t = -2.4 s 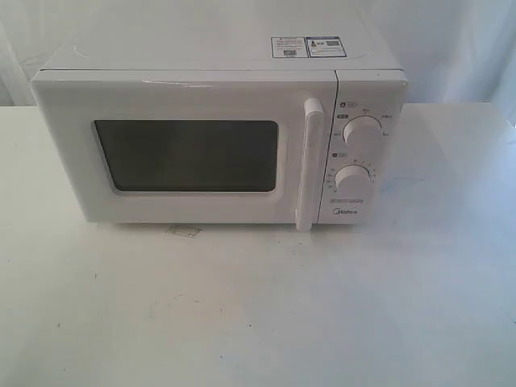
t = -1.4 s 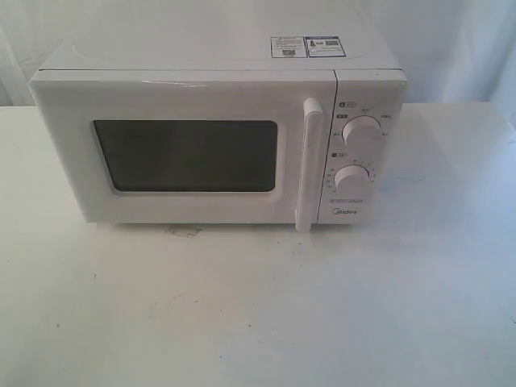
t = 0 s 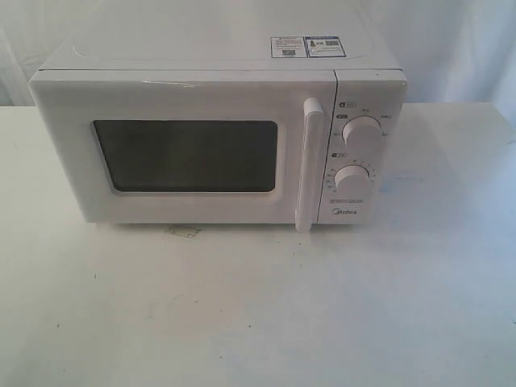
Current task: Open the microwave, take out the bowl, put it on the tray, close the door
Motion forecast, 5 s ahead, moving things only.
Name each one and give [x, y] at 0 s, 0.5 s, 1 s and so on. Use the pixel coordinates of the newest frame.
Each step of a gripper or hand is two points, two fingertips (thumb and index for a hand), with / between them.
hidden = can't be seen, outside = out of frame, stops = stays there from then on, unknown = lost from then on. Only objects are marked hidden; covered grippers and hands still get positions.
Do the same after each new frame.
white microwave door: [186, 148] [186, 148] [186, 148] [186, 148] [186, 148] [186, 148] [186, 148] [186, 148] [186, 148] [184, 159] [183, 166]
robot's right gripper: outside [499, 165]/[499, 165] [326, 179]/[326, 179] [318, 175]/[318, 175] [328, 152]/[331, 148] [315, 155]/[339, 124] [290, 156]/[314, 128] [284, 149]/[308, 127] [289, 145]/[302, 134] [281, 167]/[288, 157] [274, 186]/[278, 178]

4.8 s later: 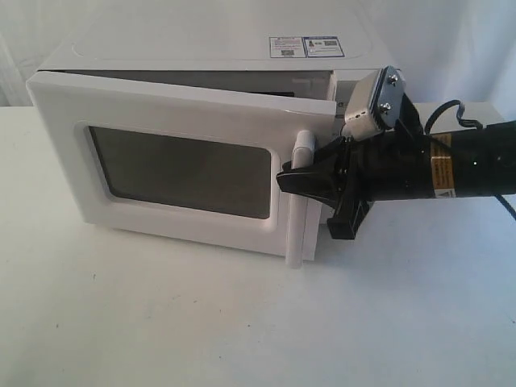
white microwave door: [183, 166] [182, 168] [181, 172] [180, 179] [178, 186] [95, 228] [48, 238] stops
human hand: outside outside outside outside outside outside outside outside [493, 115]/[486, 85] [485, 107]/[476, 82] outside
robot's right gripper: [274, 186]/[279, 177] [268, 210]/[281, 191] [283, 187]/[302, 171] [371, 160]/[372, 159] [306, 150]/[306, 150] [267, 224]/[267, 224] [219, 197]/[219, 197] [236, 193]/[236, 193] [204, 194]/[211, 163] [208, 184]/[218, 147] [216, 175]/[227, 140]

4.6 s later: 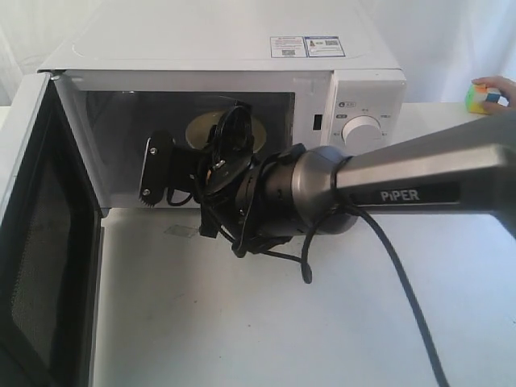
cream bowl: [226, 141] [229, 136] [237, 136] [307, 199] [401, 266] [404, 279] [403, 266] [404, 265] [406, 267] hidden [412, 271]
robot's right gripper: [210, 182]/[221, 146] [217, 177]/[228, 143] [216, 172]/[217, 169] [202, 210]/[204, 207] [357, 305]/[360, 302] [371, 310]/[374, 308] [362, 284]/[365, 282] [367, 287]/[370, 286] [368, 288]/[371, 286] [360, 293]/[381, 281] [360, 242]/[382, 236]

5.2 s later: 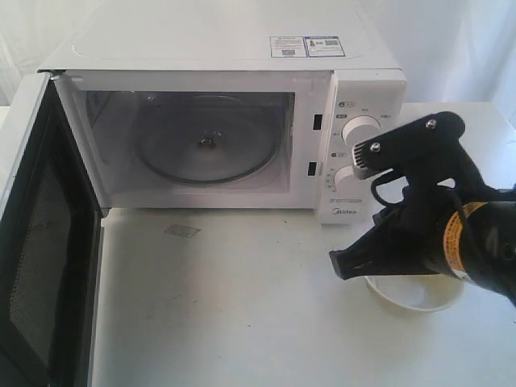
white microwave door: [44, 238] [44, 238] [44, 238] [44, 238] [44, 238] [44, 238] [44, 238] [44, 238] [44, 238] [111, 250] [186, 148]
robot's left gripper: outside outside outside outside outside outside outside outside outside [22, 288]/[24, 289] [89, 234]/[91, 235]
robot's right gripper: [377, 223]/[379, 222] [338, 198]/[338, 198] [318, 195]/[318, 195] [280, 190]/[280, 190] [266, 189]/[266, 189] [267, 189]/[267, 189] [291, 190]/[291, 190] [323, 189]/[323, 189] [413, 99]/[413, 99] [460, 53]/[460, 53] [367, 90]/[368, 89]

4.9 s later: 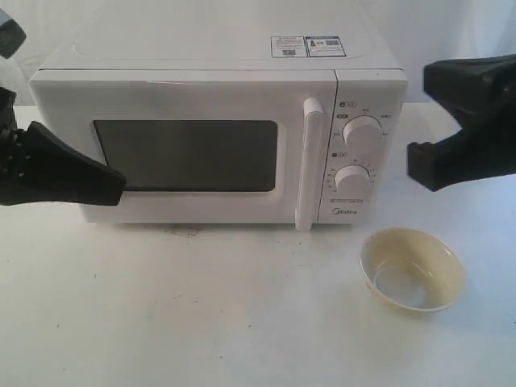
robot's left gripper: [91, 229]/[93, 230] [81, 209]/[83, 210] outside outside stops
robot's right gripper: [417, 78]/[418, 78] [266, 102]/[266, 102] [251, 107]/[251, 107] [266, 95]/[266, 94] [296, 33]/[296, 33] [412, 26]/[412, 26] outside outside outside outside outside

